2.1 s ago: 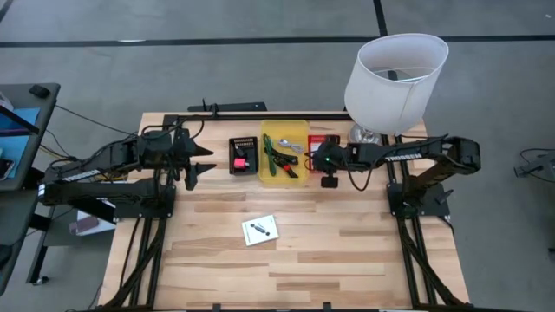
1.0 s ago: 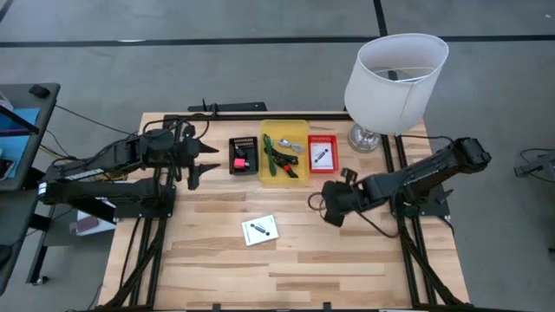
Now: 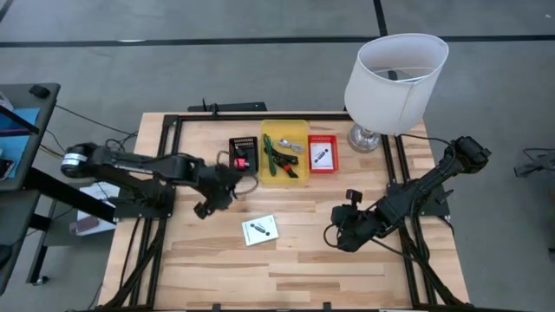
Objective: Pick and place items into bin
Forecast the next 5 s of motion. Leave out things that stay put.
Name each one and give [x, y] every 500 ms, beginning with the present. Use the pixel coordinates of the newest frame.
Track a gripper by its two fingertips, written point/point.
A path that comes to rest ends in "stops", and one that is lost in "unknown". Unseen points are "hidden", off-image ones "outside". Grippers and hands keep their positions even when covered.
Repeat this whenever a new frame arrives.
white illustrated booklet: [260, 231] [260, 231] [261, 231] [262, 231] [263, 231] [263, 231] [263, 231] [263, 231] [267, 230] [274, 228] [275, 226]
robot's left gripper: [237, 197]/[229, 207] [242, 218]/[232, 223] [245, 222]/[235, 225] [249, 224]/[239, 227] [251, 228]/[241, 231] [252, 230]/[243, 232] [252, 231]/[242, 233] [255, 231]/[246, 233] [255, 230]/[246, 232] [256, 226]/[256, 226] [259, 224]/[259, 224]

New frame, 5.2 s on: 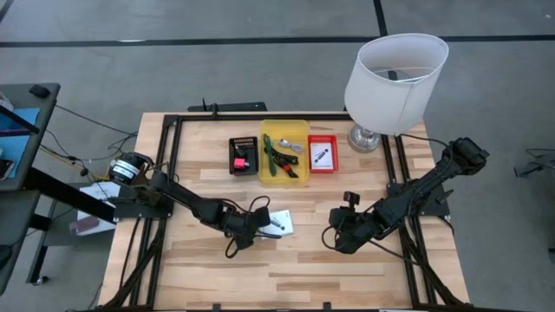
robot's left gripper: [259, 224]/[259, 224] [264, 219]/[264, 219] [266, 219]/[266, 219] [270, 218]/[265, 221] [268, 218]/[260, 221] [269, 222]/[261, 226] [270, 221]/[262, 225] stops

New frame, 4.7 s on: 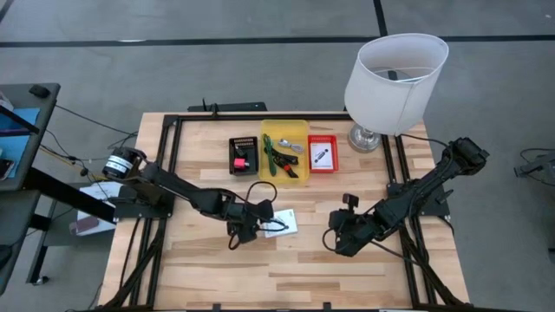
white illustrated booklet: [279, 224] [284, 223] [290, 222] [304, 216] [305, 213] [304, 211] [311, 202] [324, 179] [328, 151] [326, 147] [323, 155]
robot's left gripper: [270, 222]/[260, 227] [277, 221]/[267, 225] [275, 224]/[269, 226] [288, 226]/[288, 226] [292, 224]/[292, 224] [291, 222]/[291, 222] [301, 213]/[301, 213] [314, 192]/[314, 192] [323, 163]/[323, 163] [324, 157]/[324, 157] [331, 157]/[331, 157]
robot's right gripper: [330, 226]/[331, 222] [330, 228]/[331, 223] [329, 228]/[330, 223] [326, 241]/[326, 236] [326, 249]/[326, 244] [326, 249]/[326, 244] [326, 245]/[326, 240] [338, 233]/[338, 228] [352, 226]/[351, 221] [361, 217]/[360, 212] [363, 215]/[363, 210]

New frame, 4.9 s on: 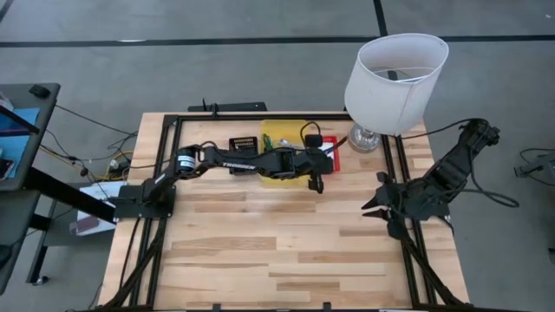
robot's left gripper: [331, 157]/[331, 157] [329, 156]/[329, 156] [301, 163]/[301, 163] [262, 162]/[262, 162] [243, 172]/[243, 172] [235, 174]/[235, 174] [234, 173]/[234, 173] [224, 175]/[224, 175] [215, 169]/[215, 169] stops
robot's right gripper: [363, 215]/[362, 210] [365, 217]/[364, 212] [363, 216]/[362, 211] [368, 217]/[365, 211] [376, 192]/[374, 188] [363, 183]/[362, 178] [355, 200]/[353, 196] [351, 203]/[350, 199] stops

